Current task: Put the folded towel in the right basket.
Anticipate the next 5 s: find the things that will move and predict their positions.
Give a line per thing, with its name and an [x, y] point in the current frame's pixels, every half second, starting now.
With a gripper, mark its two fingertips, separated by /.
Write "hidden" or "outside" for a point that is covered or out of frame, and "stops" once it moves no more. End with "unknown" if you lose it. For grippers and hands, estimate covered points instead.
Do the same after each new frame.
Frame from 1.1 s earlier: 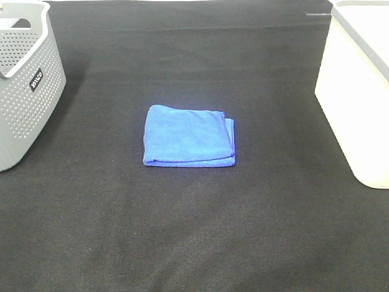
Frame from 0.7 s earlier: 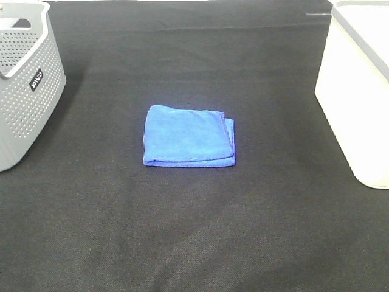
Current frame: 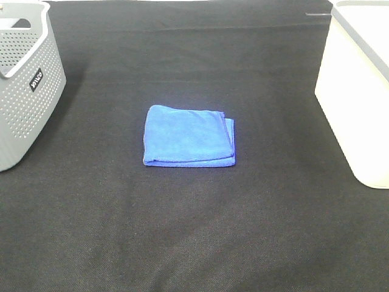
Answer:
black robot gripper: outside outside outside outside outside outside outside outside outside [212, 90]/[253, 111] [215, 128]/[251, 143]

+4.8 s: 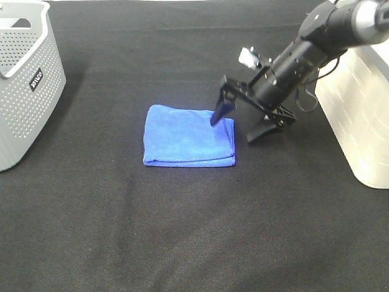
folded blue towel: [188, 137] [187, 138] [179, 139] [201, 83] [232, 15] hidden hidden hidden hidden hidden hidden
black robot gripper: [212, 125]/[249, 141] [213, 133]/[247, 145] [191, 143]/[214, 147] outside outside outside outside outside outside outside outside

